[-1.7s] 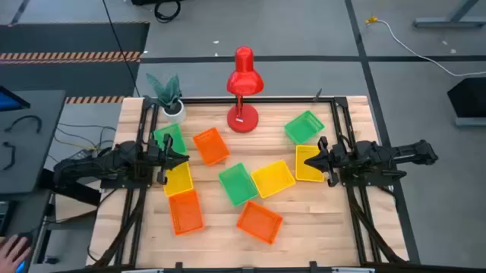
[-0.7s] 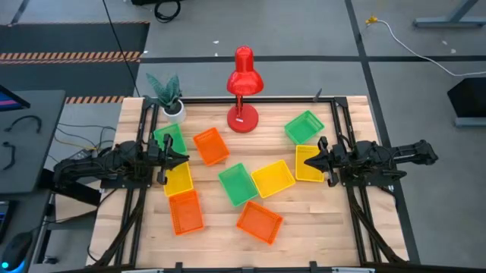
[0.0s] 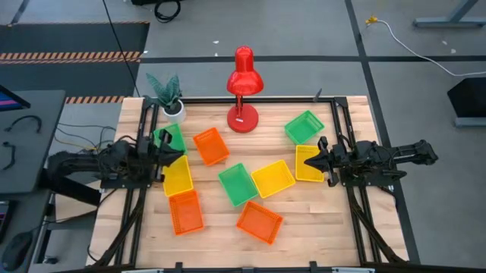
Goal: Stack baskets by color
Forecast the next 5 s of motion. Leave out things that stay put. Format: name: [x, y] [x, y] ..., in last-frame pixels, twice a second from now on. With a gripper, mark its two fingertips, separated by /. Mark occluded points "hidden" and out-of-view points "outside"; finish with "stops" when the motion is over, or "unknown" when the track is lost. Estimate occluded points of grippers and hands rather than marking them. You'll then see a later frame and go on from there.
orange plastic basket: [211, 146] [211, 146] [212, 146] [215, 143] [216, 135] [212, 129] stops
robot's left gripper: [185, 153]/[185, 153] [214, 153]/[215, 154] [216, 155]/[222, 163] [218, 159]/[218, 160] [215, 146]/[215, 147] [215, 146]/[215, 148] [213, 141]/[214, 148] [245, 172]/[245, 179] [252, 199]/[254, 206] [264, 190]/[266, 199] [275, 191]/[277, 200]

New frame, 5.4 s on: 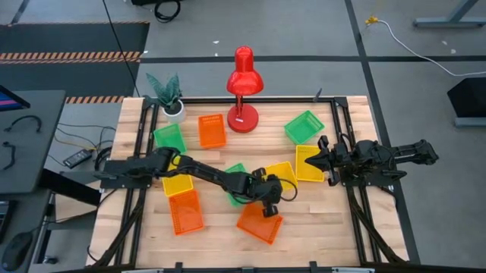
orange plastic basket: [212, 131] [212, 131] [210, 130] [210, 130] [210, 130] [211, 136] [213, 143] [216, 145] stops
yellow plastic basket: [276, 179] [251, 143] [238, 137] [238, 139] [238, 140] [239, 141] [240, 142] [243, 143] stops
robot's left gripper: [275, 190]/[275, 191] [257, 154]/[258, 154] [247, 149]/[248, 149] [242, 150]/[248, 154] [211, 148]/[211, 155] [212, 139]/[212, 145] [211, 156]/[211, 156] [218, 159]/[218, 161] [225, 159]/[225, 165] [222, 149]/[224, 156] [254, 171]/[255, 178]

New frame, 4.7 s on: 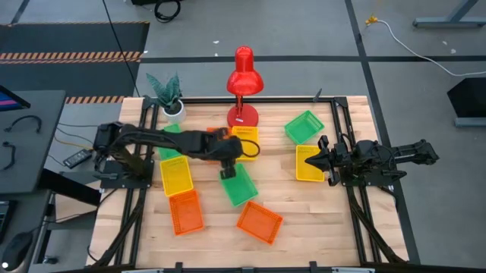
green plastic basket: [238, 184] [238, 184] [238, 184] [238, 184] [238, 183] [254, 177] [270, 172] [280, 165] [277, 154] [274, 146] [272, 142]
orange plastic basket: [260, 222] [260, 222] [260, 222] [260, 222] [260, 222] [261, 228] [263, 233] stops
yellow plastic basket: [310, 163] [310, 163] [310, 163] [310, 163] [310, 163] [313, 164] [317, 165] stops
robot's left gripper: [236, 152]/[238, 159] [246, 193]/[247, 200] [241, 202]/[244, 212] [237, 201]/[239, 207] [241, 201]/[242, 205] [252, 212]/[252, 212] [281, 192]/[281, 193] [274, 187]/[274, 188] [273, 169]/[273, 170] [270, 160]/[270, 161] [267, 155]/[268, 157]

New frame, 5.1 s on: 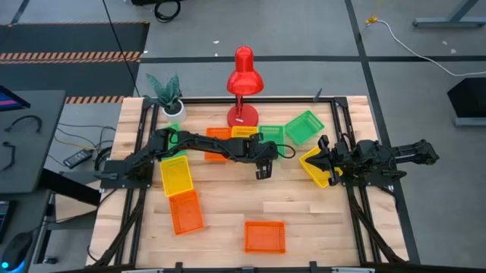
orange plastic basket: [264, 237] [264, 237] [264, 237] [264, 237] [264, 237] [264, 237] [264, 237] [264, 237] [265, 235] [267, 224] [270, 214]
robot's left gripper: [267, 154]/[268, 157] [264, 151]/[266, 158] [257, 177]/[259, 182] [258, 198]/[260, 202] [246, 183]/[247, 185] [264, 188]/[264, 190] [257, 211]/[256, 215] [245, 233]/[237, 239] [250, 231]/[243, 235] [254, 232]/[249, 235] [262, 233]/[261, 234]
robot's right gripper: [306, 160]/[306, 160] [306, 160]/[306, 160] [306, 160]/[306, 160] [306, 160]/[306, 160] [322, 148]/[321, 147] [322, 160]/[322, 159] [303, 171]/[302, 171] [299, 169]/[299, 169] stops

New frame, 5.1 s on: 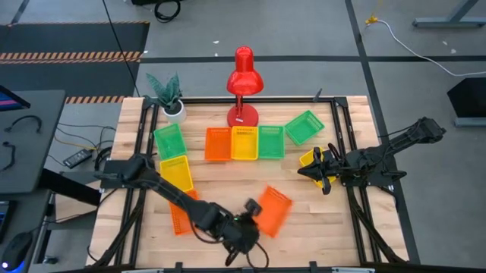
orange plastic basket: [270, 212] [228, 153] [220, 139] stops
robot's left gripper: [257, 222]/[256, 222] [218, 160]/[218, 161] [215, 153]/[215, 154] [215, 155]/[215, 160] [212, 153]/[214, 161] [221, 173]/[223, 177] [235, 190]/[235, 192] stops
robot's right gripper: [297, 171]/[297, 171] [297, 172]/[297, 172] [296, 172]/[296, 172] [296, 166]/[296, 166] [296, 166]/[296, 166] [292, 169]/[292, 169] [312, 192]/[312, 191] [328, 184]/[326, 180] [327, 188]/[325, 183] [330, 189]/[328, 184] [336, 192]/[331, 184]

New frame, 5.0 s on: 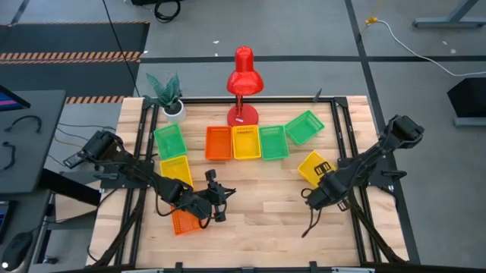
yellow plastic basket: [320, 171] [320, 171] [293, 163] [260, 152] [248, 137] [247, 138] [247, 139] stops
robot's left gripper: [236, 190]/[236, 191] [236, 190]/[236, 191] [236, 190]/[236, 191] [235, 191]/[235, 191] [225, 194]/[225, 194] stops
robot's right gripper: [336, 192]/[331, 184] [332, 192]/[329, 188] [315, 193]/[315, 193] [266, 169]/[266, 168] [251, 155]/[251, 154] [248, 155]/[248, 154] [243, 158]/[243, 152] [253, 168]/[253, 160] [246, 161]/[246, 153] [244, 155]/[244, 154] [246, 152]/[246, 152]

